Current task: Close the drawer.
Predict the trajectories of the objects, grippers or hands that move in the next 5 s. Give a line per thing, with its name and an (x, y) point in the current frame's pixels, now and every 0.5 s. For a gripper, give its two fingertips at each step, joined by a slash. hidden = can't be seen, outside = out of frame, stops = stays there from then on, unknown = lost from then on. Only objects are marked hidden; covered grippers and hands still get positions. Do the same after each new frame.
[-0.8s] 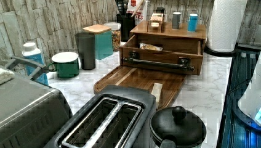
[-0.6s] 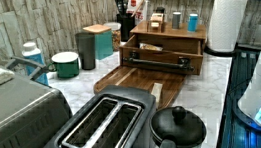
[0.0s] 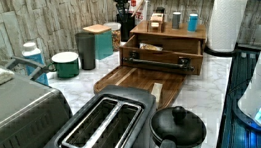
wooden drawer with metal handle: (164, 53) (164, 53) (164, 53) (164, 53) (164, 53) (164, 52) (164, 51) (166, 46) (168, 41) stops
robot gripper: (124, 23)/(123, 22) (126, 40)/(124, 39) (129, 49)/(128, 48) (135, 60)/(133, 59) (150, 78)/(148, 76) (155, 74)/(153, 73) (157, 70)/(155, 69) (158, 64)/(156, 63) (161, 57)/(159, 56) stops

